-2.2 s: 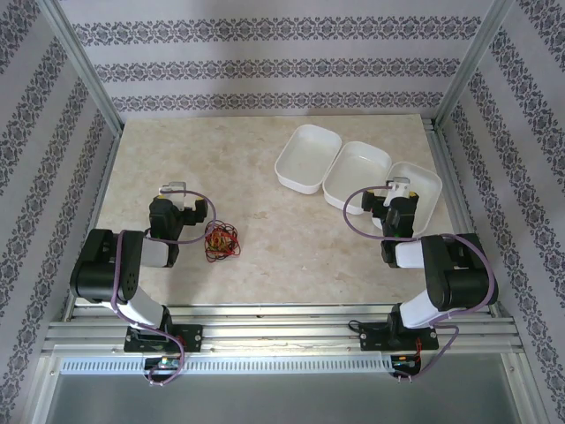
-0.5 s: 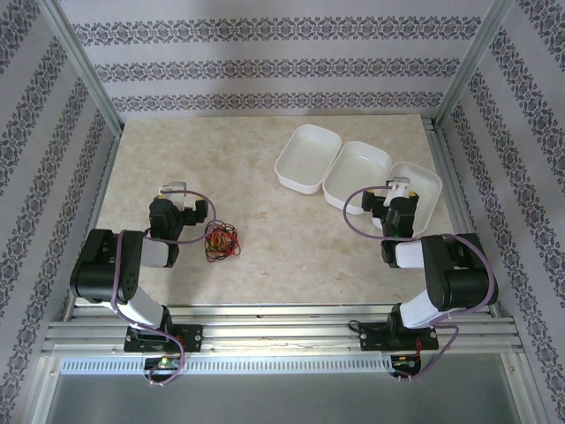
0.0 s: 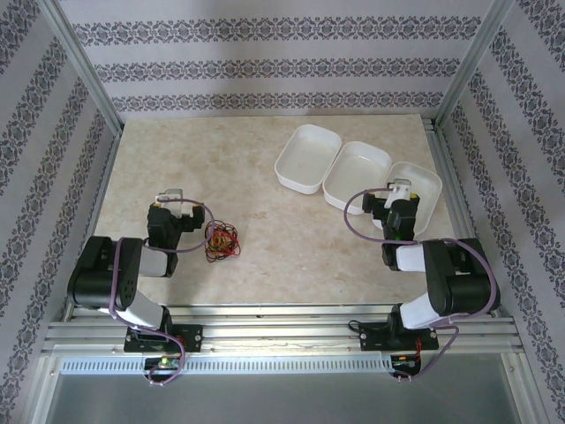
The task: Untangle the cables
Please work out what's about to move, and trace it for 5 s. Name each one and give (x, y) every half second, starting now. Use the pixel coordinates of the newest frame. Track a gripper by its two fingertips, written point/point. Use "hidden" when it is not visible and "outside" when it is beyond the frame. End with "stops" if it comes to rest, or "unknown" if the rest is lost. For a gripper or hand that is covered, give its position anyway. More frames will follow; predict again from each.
tangled cable bundle: (222, 241) (222, 241) (222, 241) (222, 241) (229, 237) (253, 226) (273, 220) stops
red cable: (226, 243) (226, 243) (226, 243) (226, 243) (233, 239) (257, 230) (277, 224) stops
red cable: (223, 239) (223, 239) (223, 239) (223, 239) (231, 236) (256, 225) (276, 219) stops
red cable: (221, 238) (221, 238) (221, 238) (221, 238) (229, 235) (254, 225) (273, 218) stops
robot's left gripper: (166, 202)/(196, 202) (155, 188)/(187, 185) (174, 206)/(204, 200) (199, 232)/(226, 226) (211, 250)/(229, 246) (253, 234)/(256, 234) (264, 226)/(278, 223) (255, 219)/(267, 217) (259, 216)/(268, 214) (259, 216)/(267, 215) (256, 218)/(264, 217)
robot's right gripper: (373, 190)/(404, 193) (363, 184)/(397, 185) (341, 184)/(374, 182) (320, 184)/(353, 183) (312, 188)/(343, 187) (307, 192)/(338, 191) (304, 210)/(328, 211) (295, 225)/(310, 226) (293, 227)/(300, 227) (282, 230)/(288, 230) (273, 233)/(287, 233)

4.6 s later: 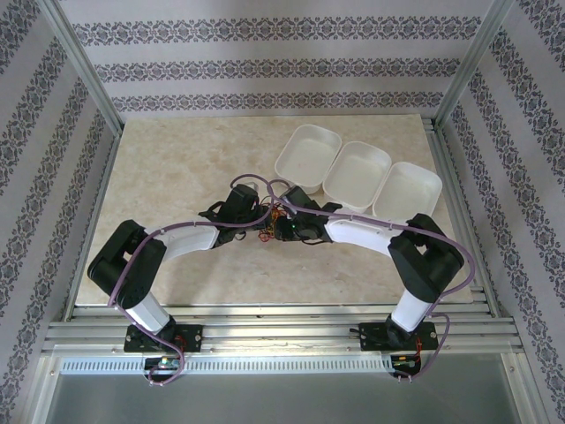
red cable: (276, 225) (275, 227) (273, 228) (273, 229) (278, 226) (285, 221) (292, 215) (298, 205) (306, 188) (321, 174) (377, 175)
robot's left gripper: (259, 216)/(267, 215) (256, 219)/(264, 218) (257, 220)/(261, 219) (256, 220)/(260, 220) (257, 220)/(257, 220) (256, 220)/(256, 220) (255, 220)/(255, 220) stops
robot's right gripper: (278, 232)/(287, 232) (274, 234)/(287, 234) (272, 238)/(284, 238) (276, 241)/(280, 241) (293, 225)/(294, 225) (306, 216)/(307, 216) (315, 204)/(316, 204) (320, 191)/(321, 191) (333, 172)/(333, 172) (350, 159)/(350, 159) (405, 153)/(406, 153)

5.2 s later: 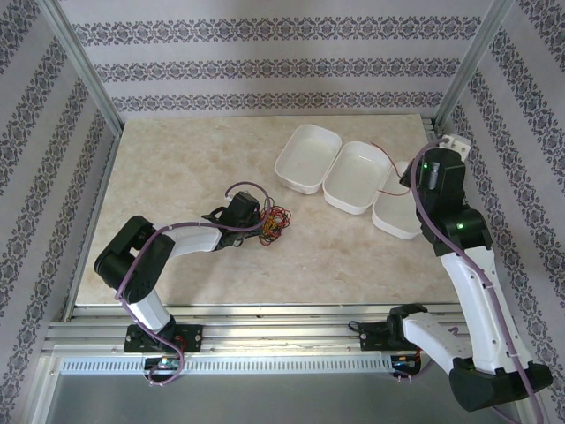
red cable: (399, 175) (408, 193) (406, 202) (401, 201) (396, 200) (396, 200) (401, 200) stops
robot's right gripper: (427, 160)/(428, 161) (437, 182)/(437, 183) (435, 196)/(436, 196) (415, 200)/(416, 200) (401, 200)/(402, 200) (397, 208)/(398, 208) (398, 193)/(416, 197) (384, 181)/(403, 185) (305, 201)/(320, 200) (289, 212)/(299, 212) (290, 216)/(294, 216)

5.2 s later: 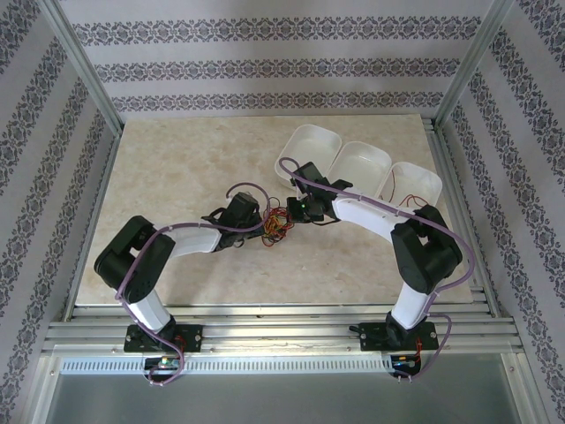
red cable: (280, 223) (280, 223) (281, 223) (284, 222) (287, 214) (296, 201) (310, 186) (330, 165) (367, 157) (409, 180) (424, 184)
robot's right gripper: (291, 216)/(292, 216) (291, 216)/(292, 216) (291, 216)/(292, 216) (290, 214)/(291, 214) (295, 197)/(296, 197) (306, 176)/(306, 176) (324, 157)/(324, 157) (359, 137)/(359, 137) (397, 129)/(398, 129) (456, 158)/(457, 158) (448, 153)/(448, 154)

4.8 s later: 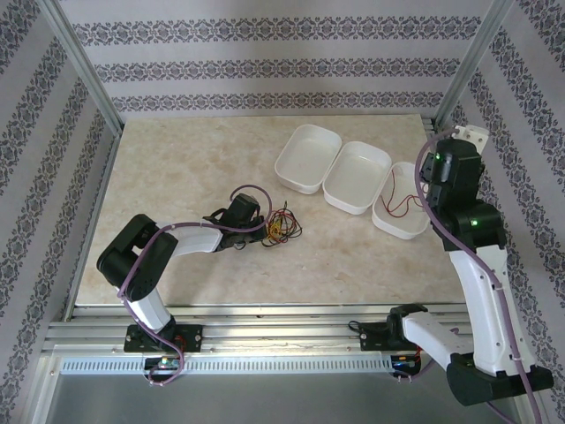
red cable: (428, 187) (418, 179) (413, 188) (411, 196) (407, 201) stops
robot's right gripper: (452, 156)/(453, 156) (450, 146)/(450, 147) (442, 153)/(443, 153) (437, 176)/(438, 176) (431, 191)/(431, 191) (420, 205)/(421, 205) (414, 200)/(419, 202) (424, 184)/(435, 190) (394, 172)/(406, 176) (312, 203)/(323, 200) (288, 214)/(297, 209)

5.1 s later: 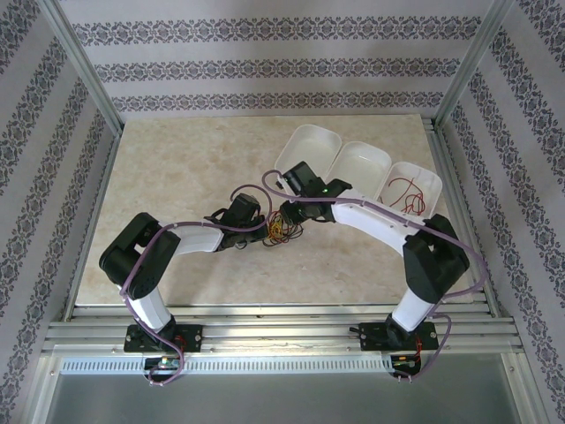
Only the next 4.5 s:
red cable: (281, 225) (281, 225) (281, 225) (282, 222) (284, 217) (286, 208) (289, 198) (296, 190) (303, 181) (308, 175)
robot's right gripper: (287, 214)/(296, 209) (284, 216)/(291, 212) (287, 216)/(290, 214) (288, 209)/(290, 208) (292, 202)/(293, 202) (296, 188)/(296, 188) (302, 180)/(302, 180) (313, 169)/(314, 169) (319, 161)/(320, 160) (328, 148)/(329, 148)

